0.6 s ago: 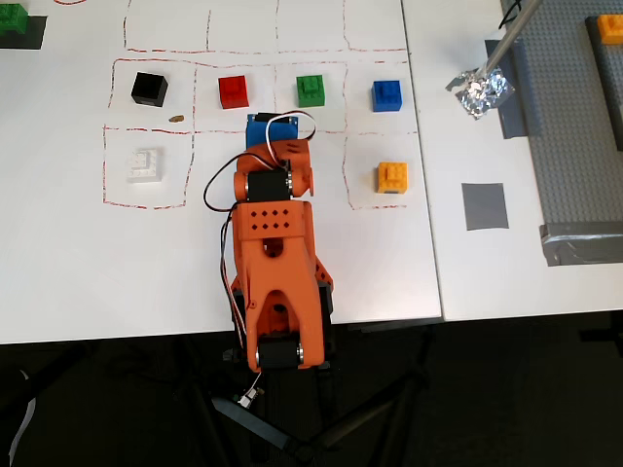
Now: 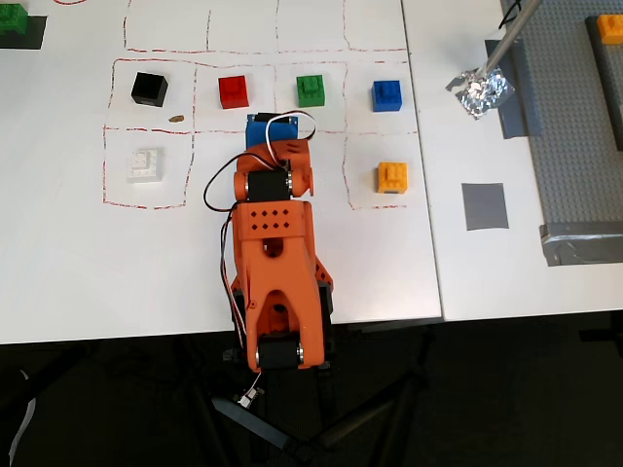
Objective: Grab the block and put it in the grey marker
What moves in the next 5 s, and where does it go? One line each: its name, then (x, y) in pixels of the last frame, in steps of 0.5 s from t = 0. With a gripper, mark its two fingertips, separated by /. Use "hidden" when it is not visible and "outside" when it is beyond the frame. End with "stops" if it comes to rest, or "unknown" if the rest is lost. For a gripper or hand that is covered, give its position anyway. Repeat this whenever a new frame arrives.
green block: (311, 91) (311, 91) (311, 91) (311, 91) hidden hidden hidden hidden hidden hidden (478, 174)
gripper: (270, 123)/(270, 123) (270, 123)/(270, 123) (270, 123)/(270, 123) (273, 136)/(273, 136) (301, 107)/(305, 107) (302, 103)/(355, 95) (303, 107)/(357, 101) (303, 108)/(335, 101) (300, 130)/(324, 123) (337, 154)/(364, 150) (450, 167)/(478, 166)

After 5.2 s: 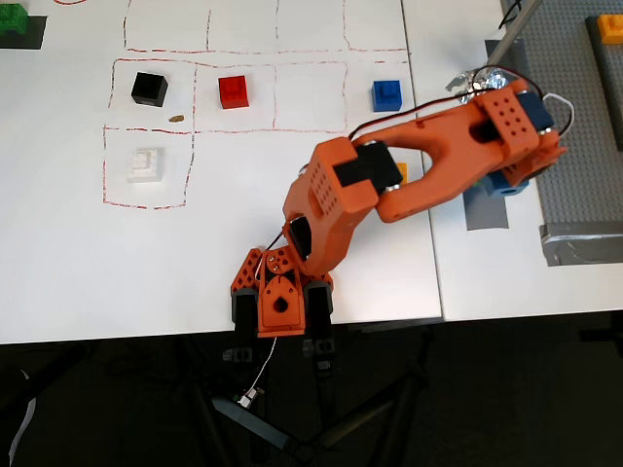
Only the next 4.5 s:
green block: (478, 174) hidden hidden (500, 201) stops
gripper: (477, 185)/(505, 184) (476, 220)/(502, 220) (486, 219)/(518, 218) (448, 227)/(490, 224) (384, 184)/(409, 182) (319, 94)/(319, 94) (281, 68)/(281, 68) (271, 99)/(271, 99) (267, 118)/(267, 118) (267, 118)/(267, 118)

